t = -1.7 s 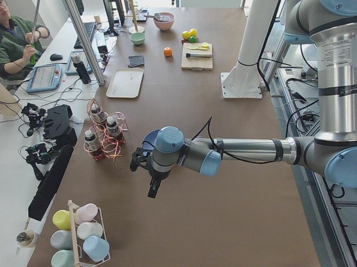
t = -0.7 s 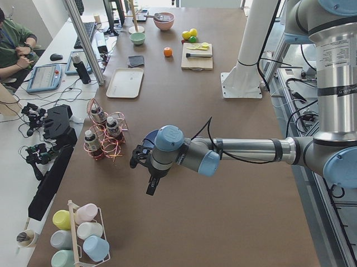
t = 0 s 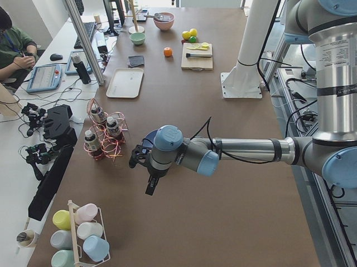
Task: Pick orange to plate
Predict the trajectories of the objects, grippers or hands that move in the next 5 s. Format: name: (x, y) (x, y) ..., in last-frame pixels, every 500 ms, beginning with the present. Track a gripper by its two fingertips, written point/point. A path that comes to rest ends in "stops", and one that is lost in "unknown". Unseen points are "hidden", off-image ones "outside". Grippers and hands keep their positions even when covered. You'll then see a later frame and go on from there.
robot's left gripper: (149, 192)/(156, 173) (149, 192)/(155, 173) (148, 192)/(155, 173) (148, 192)/(155, 173) (147, 191)/(154, 173) (144, 189)/(151, 170) (139, 187)/(148, 169) (131, 181)/(141, 164) (129, 181)/(138, 163) (129, 174)/(137, 157) (138, 165)/(142, 148)
robot's right gripper: (172, 6)/(171, 2) (172, 6)/(171, 2) (172, 6)/(171, 2) (172, 6)/(171, 2) (172, 6)/(171, 2) (172, 6)/(171, 2) (171, 6)/(171, 2) (170, 6)/(170, 1) (165, 9)/(165, 4) (157, 23)/(158, 18) (157, 37)/(158, 32)

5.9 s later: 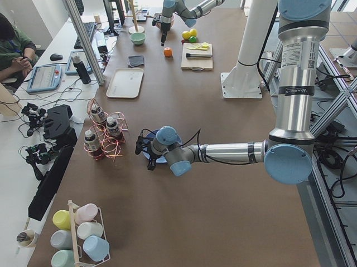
blue plate: (162, 146) (162, 145) (161, 141) (158, 126) (155, 106) (156, 96) (159, 87) (168, 83) (178, 79) stops
robot's left gripper: (149, 167)/(152, 152) (154, 166)/(156, 154) (155, 158)/(156, 157) (152, 140)/(152, 139) (152, 119)/(152, 119) (155, 107)/(155, 106) (161, 98)/(161, 97) (175, 91)/(174, 90) (179, 91)/(179, 91) (170, 93)/(169, 86) (158, 95)/(158, 83)
robot's right gripper: (162, 47)/(163, 42) (162, 48)/(164, 43) (163, 48)/(164, 43) (164, 51)/(165, 45) (165, 53)/(167, 47) (166, 55)/(167, 49) (166, 56)/(168, 51) (164, 55)/(166, 50) (164, 54)/(165, 49) (167, 60)/(169, 56) (177, 73)/(179, 68)

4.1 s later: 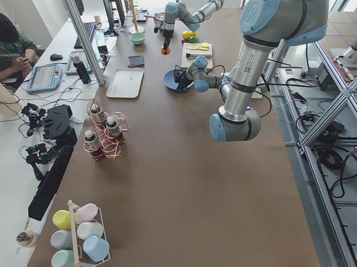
orange fruit: (166, 51) hidden hidden hidden (179, 78) stops
robot's left gripper: (178, 92)/(177, 90) (167, 94)/(165, 85) (154, 95)/(154, 83) (143, 108)/(142, 94) (143, 126)/(144, 112) (152, 151)/(155, 137) (156, 172)/(162, 155) (155, 183)/(161, 165) (153, 187)/(160, 169) (153, 188)/(160, 170) (152, 190)/(159, 171)
robot's right gripper: (164, 54)/(166, 50) (170, 64)/(171, 59) (179, 75)/(180, 70) (178, 81)/(179, 76) (177, 81)/(179, 74) (170, 62)/(173, 56) (167, 35)/(167, 29) (170, 13)/(170, 8) (177, 4)/outside stops

